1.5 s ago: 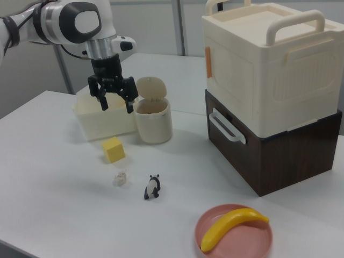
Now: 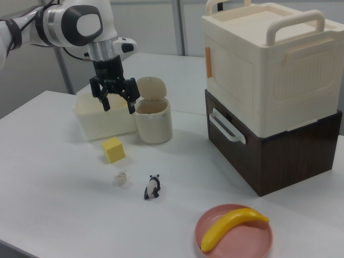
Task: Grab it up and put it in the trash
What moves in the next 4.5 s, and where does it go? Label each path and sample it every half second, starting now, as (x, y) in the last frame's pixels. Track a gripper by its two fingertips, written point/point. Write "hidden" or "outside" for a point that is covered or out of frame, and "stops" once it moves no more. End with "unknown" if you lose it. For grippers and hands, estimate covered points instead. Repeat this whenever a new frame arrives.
crumpled white paper ball: (120, 178) (120, 178) (120, 178) (121, 178) (122, 178) (124, 177) (134, 135) (142, 98) hidden hidden
gripper: (132, 112)/(109, 110) (131, 114)/(108, 112) (131, 133)/(108, 130) (139, 156)/(116, 155) (134, 178)/(113, 179) (130, 177)/(124, 178) (138, 130)/(134, 130) (150, 92)/(147, 92) (159, 96)/(146, 92) (146, 108)/(129, 103)

